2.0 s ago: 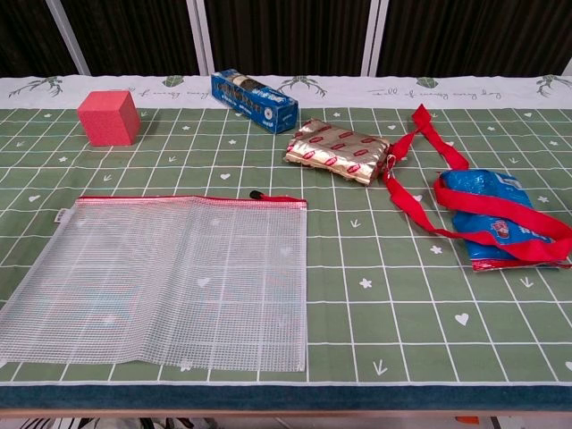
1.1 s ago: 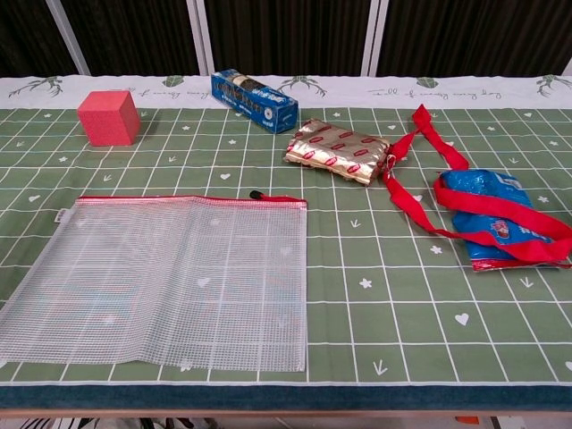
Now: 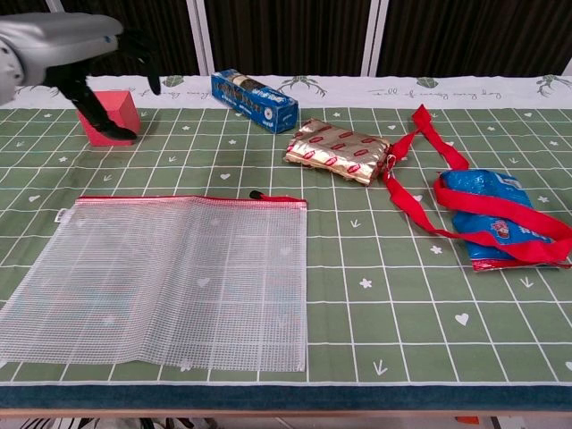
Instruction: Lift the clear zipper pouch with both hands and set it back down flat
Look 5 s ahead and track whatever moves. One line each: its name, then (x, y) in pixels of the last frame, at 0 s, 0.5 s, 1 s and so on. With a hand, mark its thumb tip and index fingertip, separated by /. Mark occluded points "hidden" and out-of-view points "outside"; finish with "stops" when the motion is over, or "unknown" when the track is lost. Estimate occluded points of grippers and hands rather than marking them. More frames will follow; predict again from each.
clear mesh pouch with red zipper: (168, 279) (168, 279) (168, 279) (168, 279) (168, 279) (168, 279) (166, 282) (176, 274) (202, 251) (246, 228) (261, 217)
left robot hand: (133, 137)/(157, 92) (210, 164)/(223, 139) (242, 189)/(251, 169) (247, 199)/(256, 181) (250, 201)/(261, 187) (251, 202)/(257, 195) (253, 198)/(260, 191) (271, 163)/(278, 156) (311, 97)/(320, 89) (346, 61)/(357, 53) (359, 42)/(370, 33)
right robot hand: outside outside outside outside outside outside outside outside outside (516, 105)/(509, 72) (399, 103)/(403, 88)

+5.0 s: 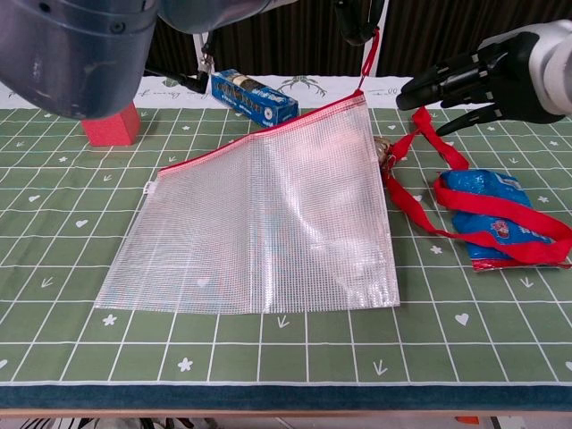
clear mesh pouch with red zipper: (261, 217) (267, 215) (269, 214) (268, 213) (267, 212) (268, 211) (273, 204) (285, 192) (297, 182) (313, 174) (311, 150)
left robot hand: (359, 42)/(370, 33) (364, 36)/(375, 26) (367, 36)/(378, 25) (366, 33)/(378, 23) (366, 28)/(378, 17) (365, 27)/(378, 16) (344, 31)/(355, 21) (299, 39)/(311, 30) (278, 51)/(289, 42) (265, 60)/(275, 50) (226, 46)/(237, 37)
right robot hand: (399, 103)/(403, 88) (380, 103)/(384, 93) (370, 104)/(374, 95) (363, 103)/(368, 94) (358, 98)/(363, 91) (358, 93)/(362, 88) (360, 83)/(365, 79) (364, 65)/(369, 62) (366, 47)/(371, 44) (371, 30)/(375, 28) (393, 13)/(398, 9)

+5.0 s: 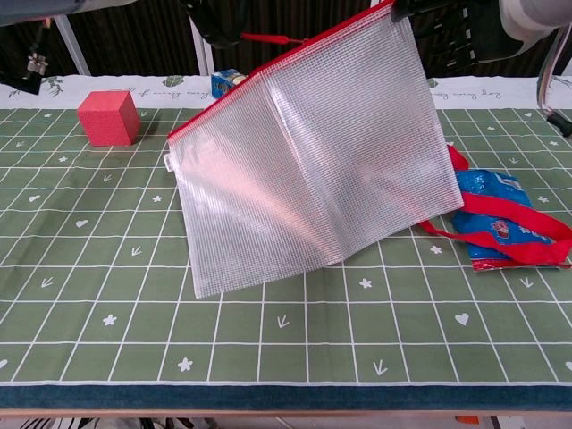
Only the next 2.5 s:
clear mesh pouch with red zipper: (311, 150) (288, 113) (293, 104) (303, 101) (301, 116) (297, 145)
left robot hand: (226, 46)/(237, 37) (164, 15)/(177, 6) (134, 1)/(150, 0) outside outside outside
right robot hand: (393, 13)/(398, 9) (411, 12)/(416, 8) (436, 16)/(440, 13) (444, 24)/(450, 18) (457, 47)/(468, 20) (505, 83)/(525, 11)

